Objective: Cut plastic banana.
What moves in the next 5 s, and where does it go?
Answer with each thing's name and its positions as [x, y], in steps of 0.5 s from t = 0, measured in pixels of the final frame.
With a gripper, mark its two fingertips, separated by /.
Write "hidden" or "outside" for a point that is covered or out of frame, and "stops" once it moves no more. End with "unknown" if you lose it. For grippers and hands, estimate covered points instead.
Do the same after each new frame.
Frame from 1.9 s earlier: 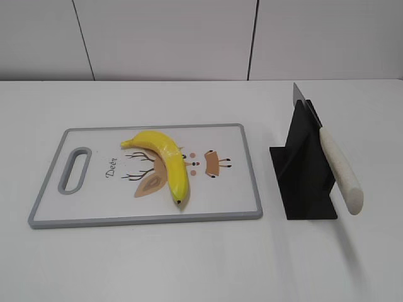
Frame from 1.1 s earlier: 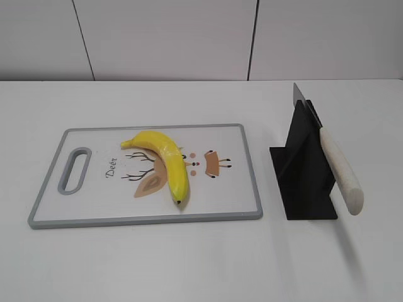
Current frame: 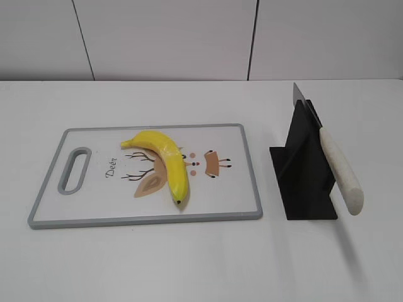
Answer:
white-handled knife: [327, 145] [327, 145] [327, 145] [327, 145] [327, 145] [327, 145] [326, 145] [328, 136] [332, 83] [331, 43] [318, 17]
robot's right gripper: outside outside outside [351, 157]/[402, 157] [315, 182]/[361, 183] [319, 194]/[347, 196] [326, 196]/[340, 198] [330, 185]/[344, 186] [340, 119]/[355, 121] [338, 68]/[353, 71] [340, 43]/[354, 42]

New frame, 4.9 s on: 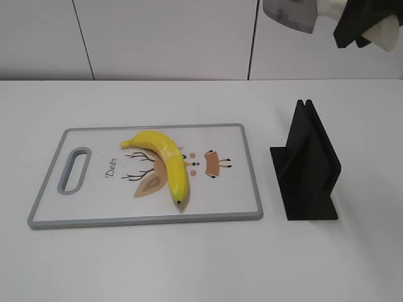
white-handled knife: [324, 16] [286, 25] [233, 45] [194, 74] [181, 78] [176, 85] [182, 97] [182, 92] [182, 88] [183, 83] [180, 65]
robot's left gripper: outside outside outside [41, 33]/[51, 72] [111, 65]/[111, 95] [120, 86]/[120, 89] [128, 103]/[128, 104] [146, 147]/[146, 148] [147, 143]/[147, 143] [136, 96]/[136, 97] [127, 65]/[127, 66]
robot's right gripper: [340, 43]/[354, 43] [334, 50]/[344, 44] [287, 60]/[291, 52] [255, 81]/[255, 74] [239, 87]/[239, 79] [235, 94]/[234, 86] [236, 103]/[236, 96] [239, 158]/[238, 152] [240, 158]/[240, 151] [246, 109]/[245, 101] [249, 84]/[248, 75]

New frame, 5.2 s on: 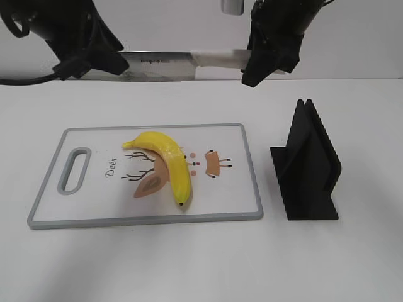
white-handled knife: [180, 65] [189, 68] [214, 44] [238, 47] [269, 64] [307, 78] [340, 86] [337, 94] [335, 111] [332, 129] [329, 143]
robot's left gripper: [129, 52]/[132, 68] [118, 25]/[133, 64] [9, 35]/[48, 53] outside outside outside outside stops
robot's right gripper: [249, 85]/[248, 77] [250, 83]/[250, 76] [254, 68]/[259, 63] [262, 60]/[271, 58] [292, 103]/[302, 102] [324, 125]/[337, 124] [358, 129]/[373, 129] [349, 137]/[363, 138] [345, 148]/[359, 148] [340, 166]/[353, 167] [312, 171]/[351, 174]

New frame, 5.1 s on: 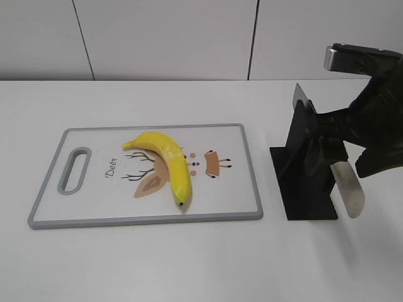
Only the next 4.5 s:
robot's right gripper: [309, 171]/[354, 174] [334, 133]/[383, 133] outside outside outside stops

